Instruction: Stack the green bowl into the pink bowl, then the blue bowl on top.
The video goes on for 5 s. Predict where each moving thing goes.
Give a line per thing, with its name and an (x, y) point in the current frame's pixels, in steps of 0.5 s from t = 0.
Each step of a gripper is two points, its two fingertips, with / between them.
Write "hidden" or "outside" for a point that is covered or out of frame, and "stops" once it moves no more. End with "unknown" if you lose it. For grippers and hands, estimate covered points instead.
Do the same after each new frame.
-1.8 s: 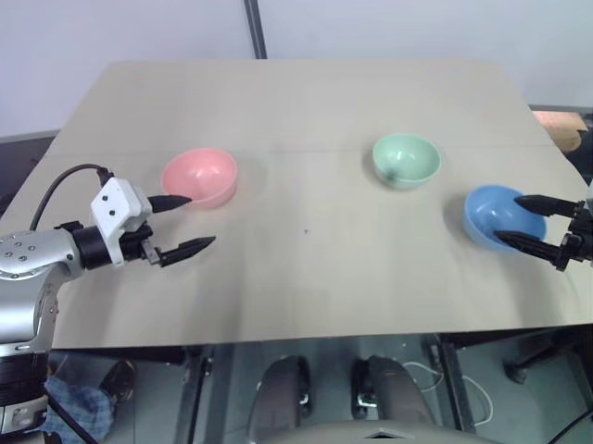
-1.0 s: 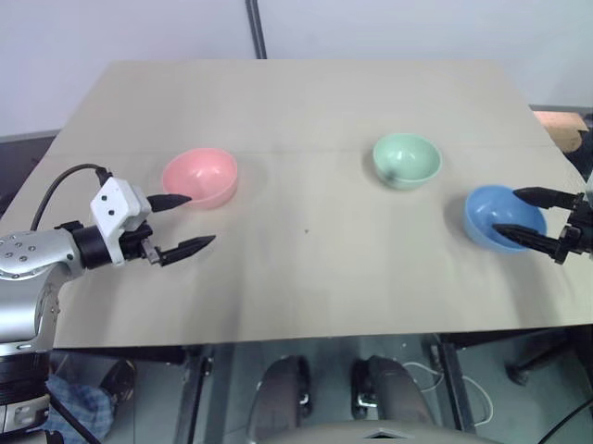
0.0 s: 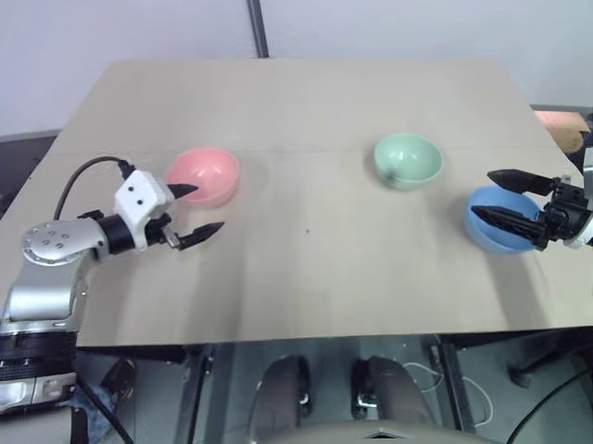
pink bowl: (200, 178) (200, 178) (221, 177) (242, 176) (295, 203) (300, 218) stops
green bowl: (407, 161) (407, 161) (407, 161) (407, 161) (407, 161) (407, 161) (407, 161) (407, 161) (407, 161) (405, 161) (381, 145)
left gripper: (198, 188)/(225, 222) (221, 178)/(243, 212) (240, 188)/(256, 209) (260, 199)/(269, 206) (296, 227)/(301, 238) (289, 235)/(288, 252) (244, 209)/(257, 236) (199, 187)/(225, 221) (211, 184)/(237, 217) (224, 185)/(249, 218) (228, 188)/(251, 221)
right gripper: (486, 174)/(470, 208) (483, 182)/(465, 216) (482, 184)/(464, 217) (482, 186)/(463, 218) (481, 190)/(461, 221) (481, 191)/(460, 221) (480, 191)/(459, 220) (480, 184)/(455, 209) (439, 177)/(418, 206) (400, 178)/(387, 191) (376, 171)/(366, 180)

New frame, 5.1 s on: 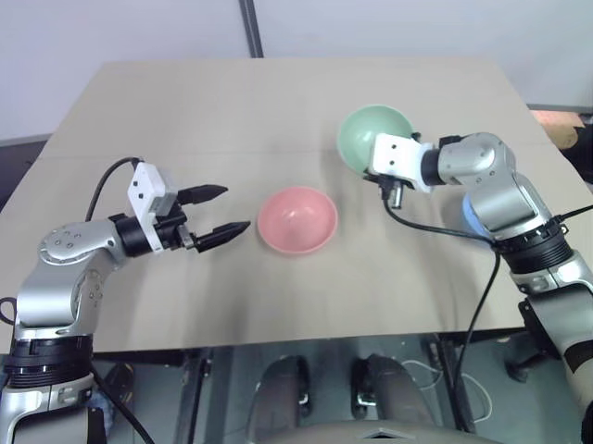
green bowl: (376, 142) (311, 166) (293, 216) stops
blue bowl: (504, 218) (504, 218) (504, 218) (504, 218) (505, 217) (503, 218) (511, 226) (429, 162) (319, 186) (296, 206) (297, 210)
left gripper: (229, 189)/(251, 222) (236, 191)/(257, 224) (242, 189)/(260, 222) (242, 188)/(260, 223) (253, 184)/(265, 221) (263, 179)/(271, 219) (259, 178)/(266, 220) (248, 178)/(255, 221) (236, 181)/(245, 223) (231, 183)/(241, 224) (229, 190)/(242, 228)
right gripper: (371, 169)/(362, 178) (293, 180)/(287, 190) (290, 195)/(274, 228) (321, 173)/(300, 211) (407, 197)/(382, 234) (476, 218)/(450, 253) (479, 230)/(470, 239) (407, 187)/(399, 195) (325, 222)/(319, 233) (299, 208)/(292, 235) (361, 169)/(357, 199)

